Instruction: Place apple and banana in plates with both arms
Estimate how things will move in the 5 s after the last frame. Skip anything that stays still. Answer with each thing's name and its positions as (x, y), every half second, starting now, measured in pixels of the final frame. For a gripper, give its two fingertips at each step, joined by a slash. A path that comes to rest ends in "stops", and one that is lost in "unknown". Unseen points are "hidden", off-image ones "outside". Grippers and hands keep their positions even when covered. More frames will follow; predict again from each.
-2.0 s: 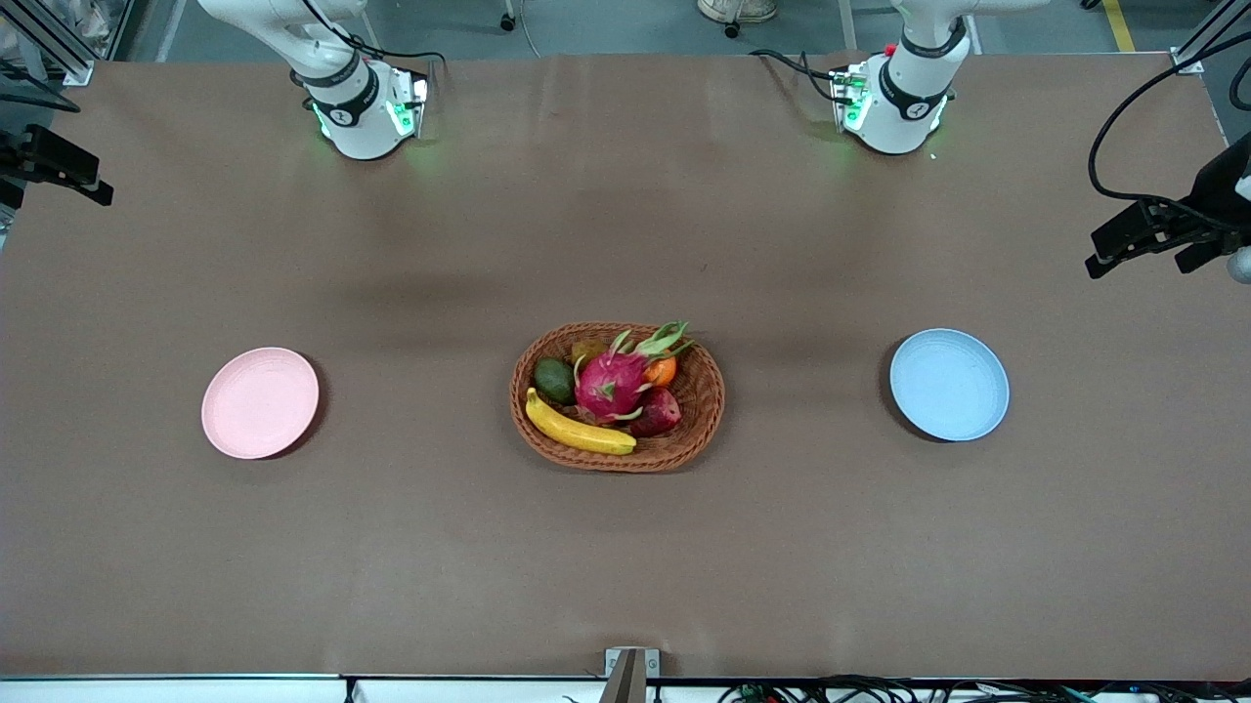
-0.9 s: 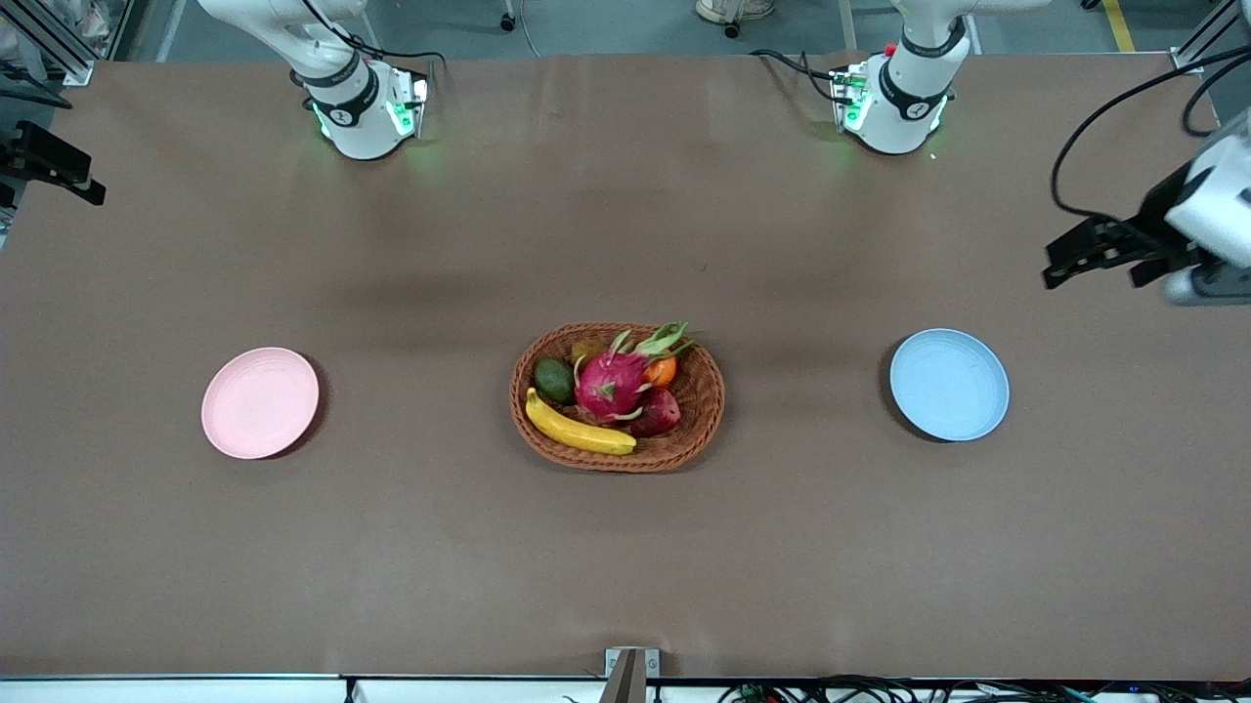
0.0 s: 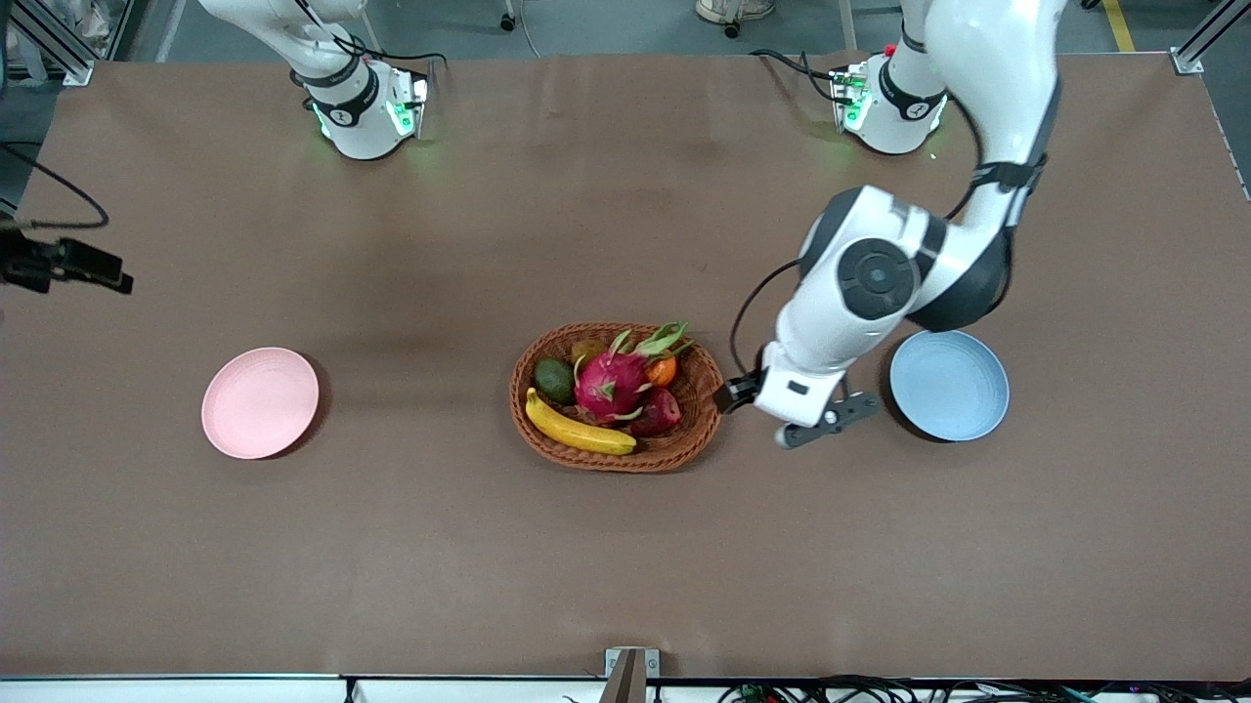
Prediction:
yellow banana: (577, 430) (577, 430) (577, 430) (577, 430) (577, 430) (577, 430) (574, 430) (558, 416) (450, 396) (312, 385) (264, 393)
dark red apple: (655, 410) (655, 410) (655, 410) (655, 410) (655, 410) (655, 410) (673, 415) (752, 416) (893, 393) (963, 379) (964, 379)
robot's left gripper: (729, 408)/(784, 385) (648, 441)/(694, 416) (641, 440)/(685, 416) (633, 435)/(677, 411) (632, 429)/(675, 407) (635, 429)/(671, 410) (649, 433)/(688, 412) (730, 436)/(772, 410) (887, 414)/(931, 393) (953, 392)/(998, 378) (952, 390)/(992, 379)
robot's right gripper: (50, 286)/(127, 286) (218, 326)/(280, 341) (392, 360)/(442, 389) (482, 372)/(527, 399) (511, 378)/(548, 400) (519, 385)/(541, 398) (529, 392)/(534, 395) (523, 381)/(528, 384) (396, 352)/(402, 355) (239, 362)/(244, 363) (200, 364)/(205, 366)

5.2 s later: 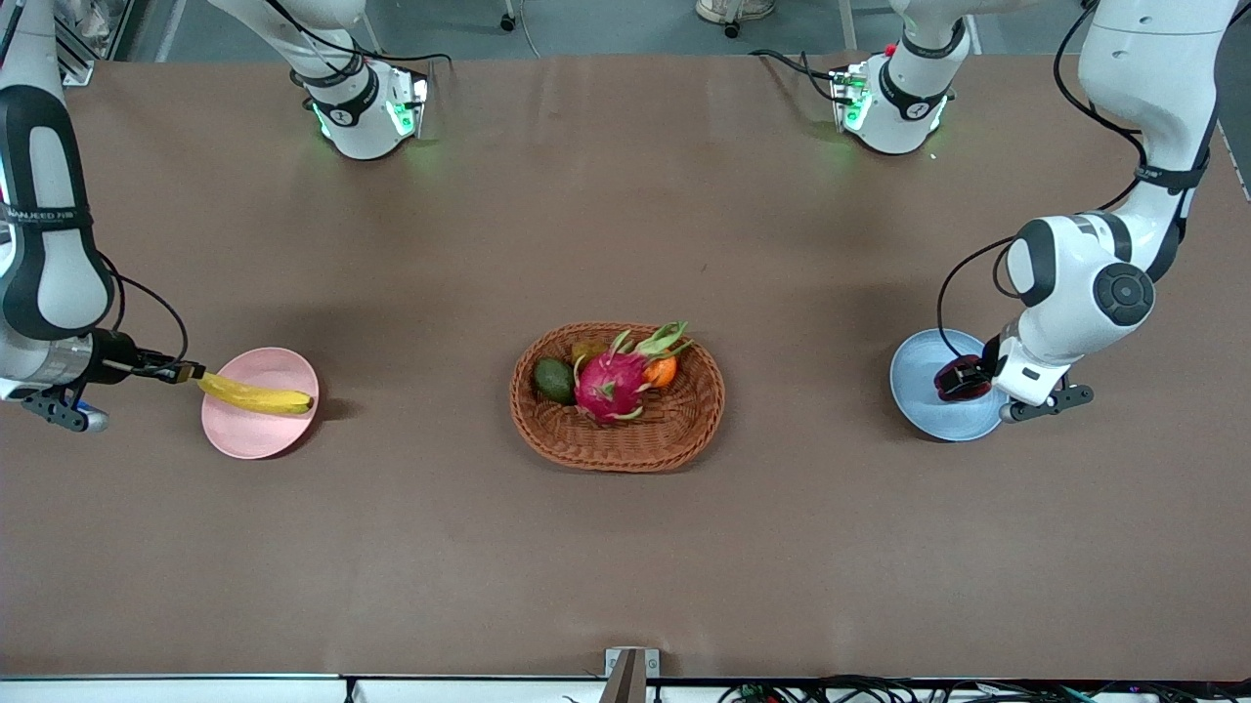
robot's left gripper: (949, 391)/(989, 379) (945, 393)/(989, 381) (978, 386)/(1031, 372) (1058, 321)/(1126, 306) (1106, 275)/(1184, 267) (1115, 254)/(1197, 248) stops
robot's right gripper: (194, 369)/(199, 371) (189, 377)/(194, 379) (178, 372)/(206, 382) (161, 375)/(208, 383) (137, 341)/(200, 345) (93, 334)/(165, 339) (92, 316)/(164, 320) (58, 277)/(134, 281) (40, 234)/(119, 239) (35, 211)/(115, 215) (28, 192)/(109, 197)

